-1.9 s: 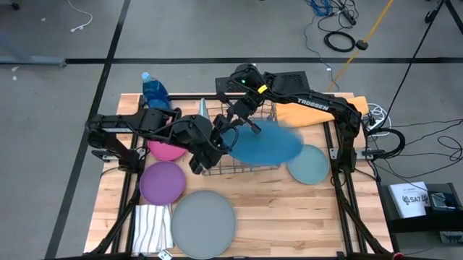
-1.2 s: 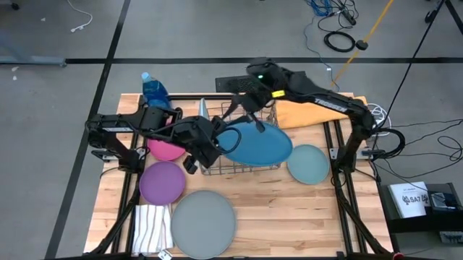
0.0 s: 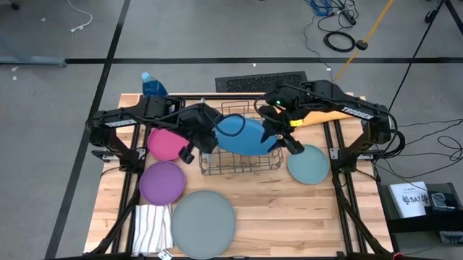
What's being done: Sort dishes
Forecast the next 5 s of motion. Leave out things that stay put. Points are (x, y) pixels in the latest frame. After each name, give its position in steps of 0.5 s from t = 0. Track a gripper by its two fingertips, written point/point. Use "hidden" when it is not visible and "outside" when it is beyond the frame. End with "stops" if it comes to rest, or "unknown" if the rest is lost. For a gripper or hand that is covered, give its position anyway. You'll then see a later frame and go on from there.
large blue plate: (245, 136) (246, 136) (245, 136) (245, 137) (244, 137) (241, 132) (230, 116) (221, 113) (222, 118) (222, 124) (224, 127)
robot's left gripper: (216, 143)/(216, 143) (215, 144)/(215, 144) (217, 144)/(217, 144) (218, 144)/(218, 144) (222, 134)/(219, 141) (211, 119)/(209, 129) (193, 97)/(194, 109) (176, 91)/(178, 103) stops
robot's right gripper: (268, 152)/(262, 144) (271, 154)/(265, 145) (267, 159)/(262, 150) (258, 159)/(255, 153) (259, 153)/(259, 153) (261, 152)/(260, 151) (243, 125)/(243, 125) (228, 128)/(229, 128) (228, 139)/(228, 139) (227, 143)/(227, 143) (227, 146)/(228, 146)

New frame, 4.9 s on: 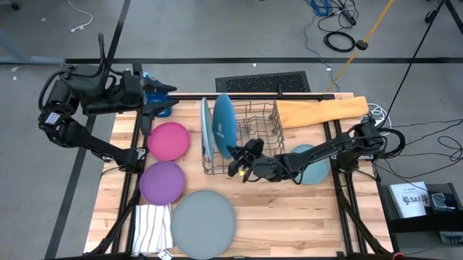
large blue plate: (224, 126) (223, 129) (219, 128) (216, 128) (212, 129) stops
robot's left gripper: (178, 89)/(180, 100) (178, 89)/(180, 100) (178, 89)/(180, 100) (178, 89)/(180, 100) (178, 89)/(180, 101) (182, 98)/(184, 109) (190, 110)/(191, 121) (192, 110)/(193, 120) stops
robot's right gripper: (228, 145)/(228, 145) (226, 147)/(227, 147) (219, 154)/(222, 150) (215, 157)/(219, 149) (212, 158)/(215, 149) (220, 164)/(222, 154) (243, 198)/(238, 188) (243, 218)/(236, 211) (239, 227)/(230, 224) (235, 229)/(228, 227) (232, 229)/(232, 229)

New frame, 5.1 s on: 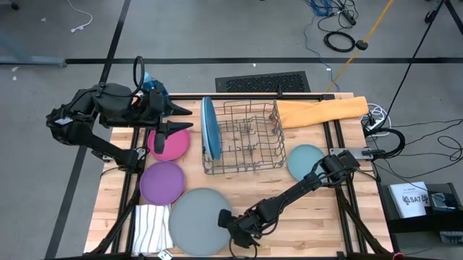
large grey plate: (201, 222) (212, 209) (222, 197) (239, 155) (250, 124) (241, 115) (232, 118) stops
robot's right gripper: (233, 229)/(232, 229) (240, 224)/(239, 224) (259, 218)/(259, 218) (270, 185)/(270, 185) (257, 161)/(258, 161) (245, 141)/(245, 141) (237, 144)/(237, 144) stops

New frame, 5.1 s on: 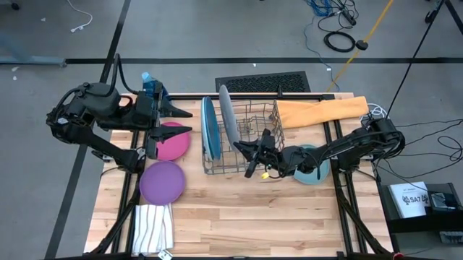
large grey plate: (229, 119) (228, 123) (228, 126) (225, 128) (221, 128) stops
robot's left gripper: (194, 116)/(193, 128) (194, 116)/(193, 128) (194, 116)/(193, 128) (199, 118)/(198, 130) (199, 118)/(199, 130) (199, 118)/(199, 131) (198, 123)/(197, 134) stops
robot's right gripper: (235, 142)/(235, 142) (229, 145)/(229, 145) (230, 147)/(230, 147) (230, 144)/(230, 144) (225, 150)/(227, 147) (222, 161)/(225, 152) (253, 177)/(253, 164) (292, 189)/(294, 177) (303, 189)/(305, 180) (307, 187)/(309, 178) (303, 188)/(303, 187)

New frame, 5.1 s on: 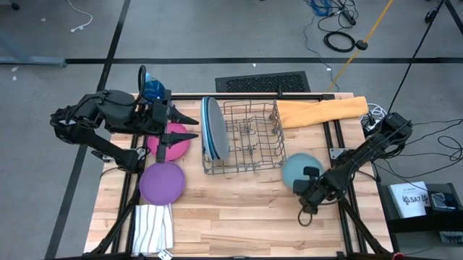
small teal plate: (302, 173) (277, 198) (253, 148) (244, 135) (239, 128) (236, 125) (235, 122) (242, 120) (249, 124) stops
robot's right gripper: (301, 193)/(301, 193) (289, 221)/(289, 221) (256, 180)/(256, 180) (241, 140)/(241, 140) (242, 135)/(242, 135) (228, 138)/(228, 138) (228, 135)/(228, 135) (242, 131)/(242, 131) (248, 132)/(248, 132) (244, 136)/(244, 136) (244, 137)/(244, 137)

